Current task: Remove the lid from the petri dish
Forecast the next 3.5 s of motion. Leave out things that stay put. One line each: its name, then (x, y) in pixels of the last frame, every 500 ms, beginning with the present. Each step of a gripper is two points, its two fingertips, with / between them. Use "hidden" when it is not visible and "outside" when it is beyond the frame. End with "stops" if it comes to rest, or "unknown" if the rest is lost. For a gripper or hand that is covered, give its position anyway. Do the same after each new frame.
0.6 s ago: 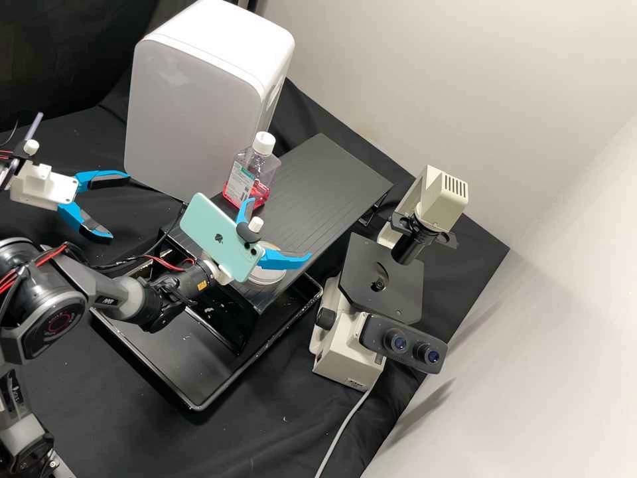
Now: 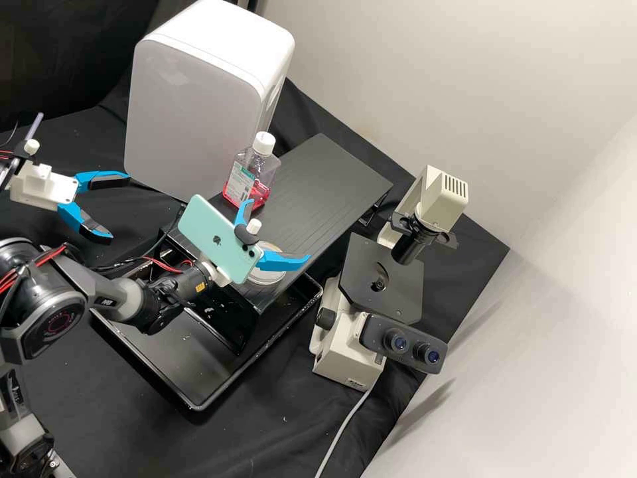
robot's right gripper: (304, 258)/(250, 205) (292, 275)/(240, 221) (297, 285)/(247, 228) (291, 274)/(255, 233) (292, 272)/(255, 232) (292, 272)/(256, 232) (295, 268)/(258, 226) (298, 275)/(247, 219)

